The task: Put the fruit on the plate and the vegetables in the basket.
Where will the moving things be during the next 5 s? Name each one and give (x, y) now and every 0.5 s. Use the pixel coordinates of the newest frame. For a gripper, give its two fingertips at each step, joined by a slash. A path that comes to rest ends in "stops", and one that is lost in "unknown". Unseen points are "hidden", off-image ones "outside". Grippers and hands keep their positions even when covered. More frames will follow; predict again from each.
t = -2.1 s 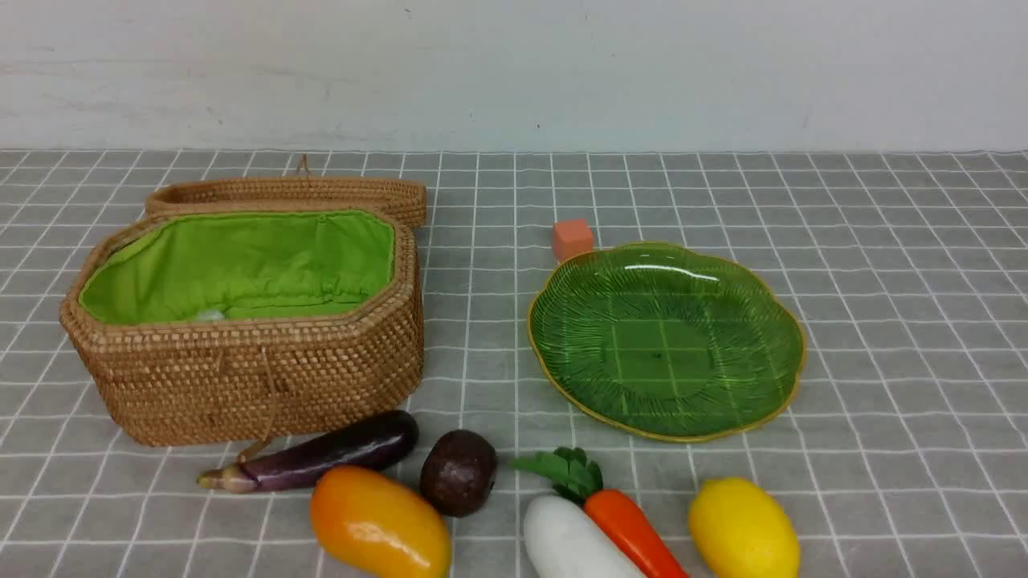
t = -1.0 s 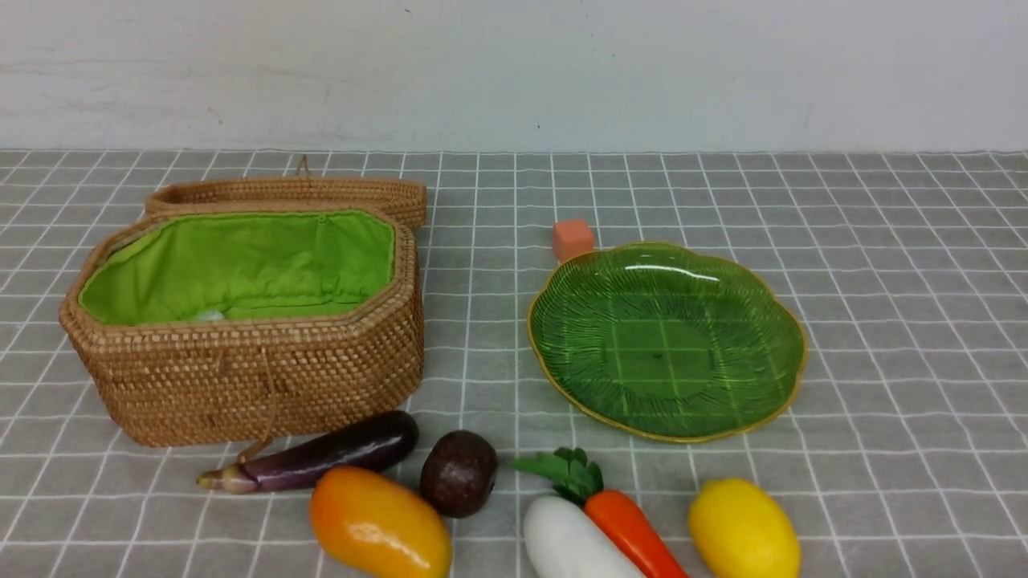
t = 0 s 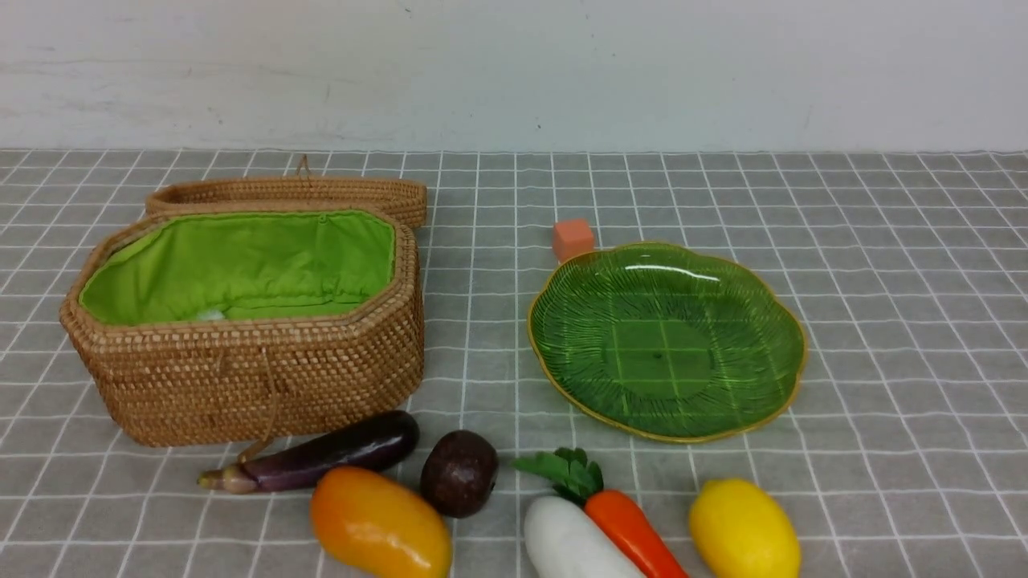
orange mango: (379, 523) (379, 523) (379, 523) (380, 526) (373, 465) (465, 333) (621, 291) (655, 323) (650, 321) stops
dark purple passion fruit: (458, 472) (458, 472) (458, 472) (464, 472) (458, 486) (455, 495) stops
robot's left gripper: outside outside (234, 519)/(308, 478) (334, 550)/(414, 501) (323, 531)/(398, 486) (392, 238)/(472, 207) (622, 297)/(691, 289) (580, 294)/(660, 301) (329, 252)/(387, 318) (291, 449)/(314, 525) (293, 440)/(314, 509)

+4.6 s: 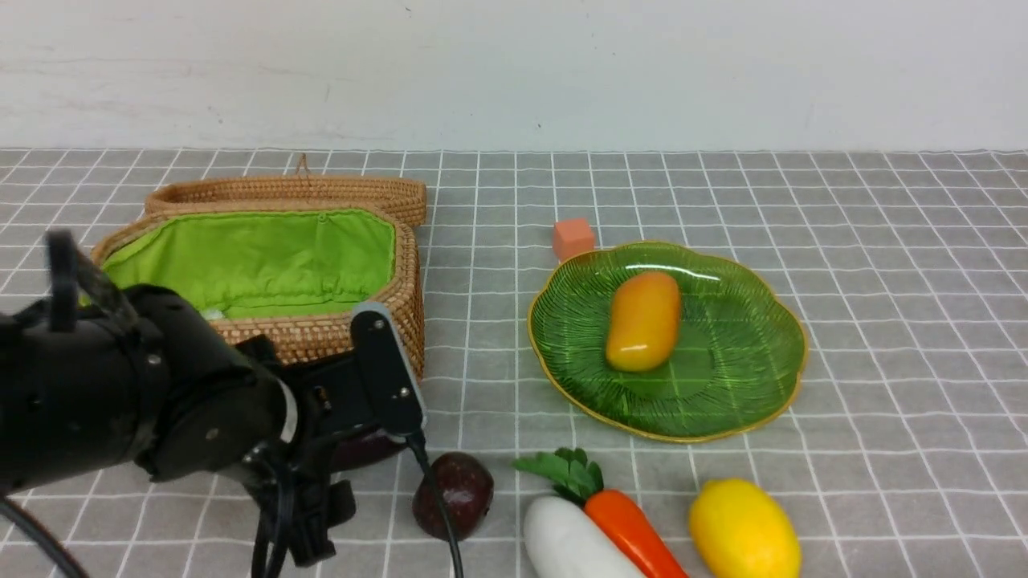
purple eggplant: (326, 445) (327, 449) (323, 453) (299, 455) (280, 456) hidden hidden hidden hidden hidden hidden
robot's left gripper: (312, 432)/(334, 507) (297, 439)/(319, 507) (303, 461)/(314, 493) (275, 472)/(288, 506) (213, 393)/(226, 431) (161, 171)/(185, 203) (156, 215)/(217, 270) outside outside outside outside

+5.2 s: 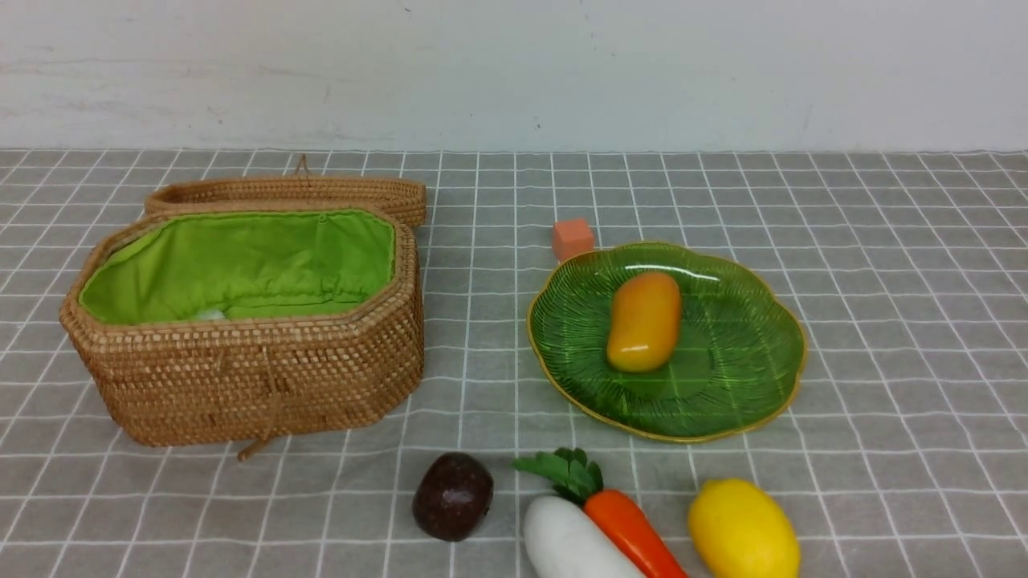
yellow lemon: (744, 531) (744, 531) (744, 531) (744, 531) (744, 531) (744, 531) (743, 531) (742, 531) (745, 525) (750, 398) (726, 353)
robot's right gripper: outside outside outside outside outside outside (913, 472)/(952, 461) (717, 557)/(788, 519) (715, 562)/(773, 535) (740, 334)/(802, 330) (715, 356)/(783, 360)

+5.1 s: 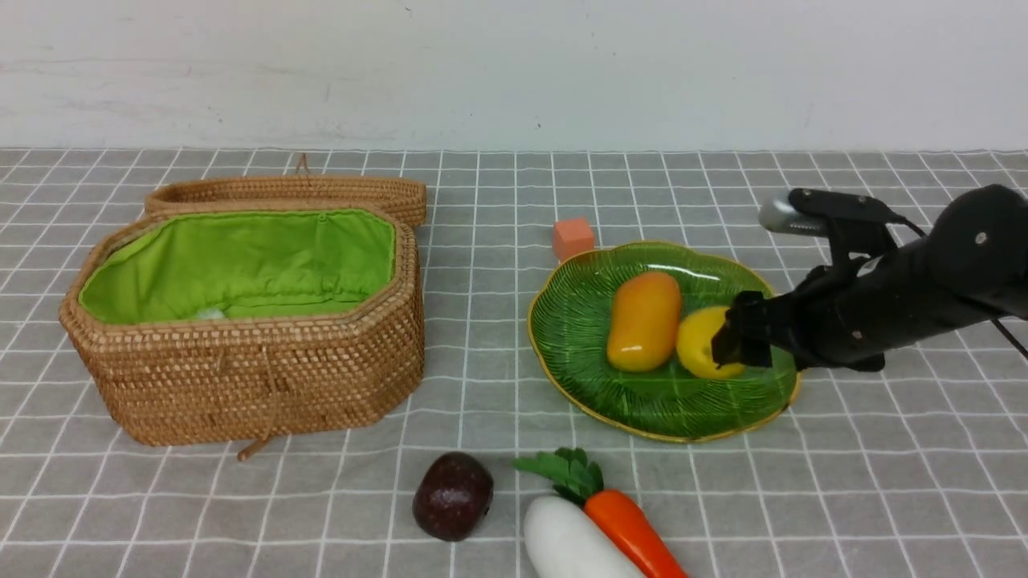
white radish with leaves: (585, 556) (582, 557) (574, 561) (551, 539) (470, 354) (279, 188) (264, 249) (263, 308) stops
orange carrot with leaves: (620, 523) (620, 523) (620, 523) (619, 524) (614, 527) (614, 527) (614, 527) (614, 527) (614, 527) (607, 512) (305, 116)
robot's right gripper: (713, 358)/(787, 361) (627, 466)/(686, 427) outside outside (443, 354)/(484, 311) (247, 198)/(290, 154) (237, 282)/(288, 215) (518, 318)/(568, 273) (595, 565)/(643, 514) (592, 547)/(619, 517) (277, 136)/(310, 105)

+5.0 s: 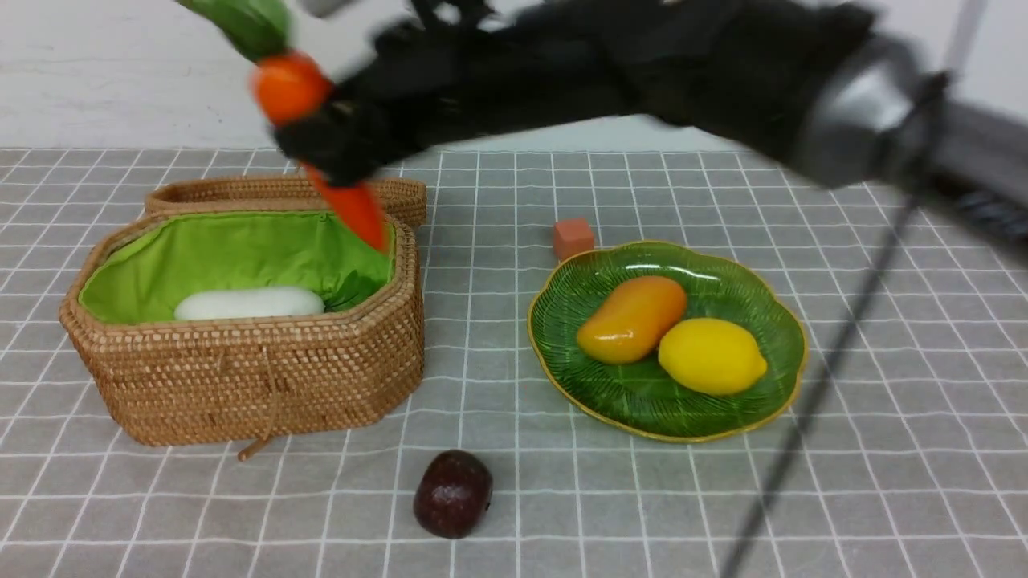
dark purple passion fruit: (453, 495) (453, 495) (453, 495) (453, 495) (453, 495) (456, 501) (512, 445) (556, 423) (599, 401) (642, 379) (642, 379)
orange carrot with leaves: (305, 116) (265, 159) (339, 257) (353, 276) stops
robot's right gripper: (277, 136)/(310, 105) (237, 162)/(272, 124) (72, 147)/(149, 86) (419, 367)/(485, 326) (415, 483)/(487, 459) (415, 508)/(483, 484) (474, 450)/(535, 432) (580, 342)/(636, 321) (610, 343)/(678, 315) (792, 320)/(808, 312) (880, 393)/(880, 393)

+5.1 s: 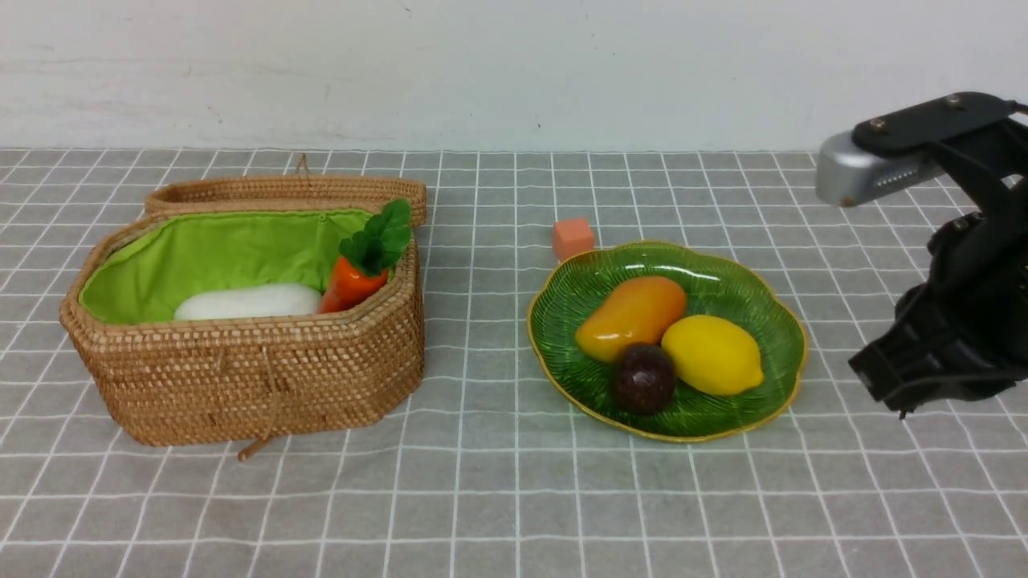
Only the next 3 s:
robot's right gripper: (880, 394)/(880, 394) outside outside outside stops

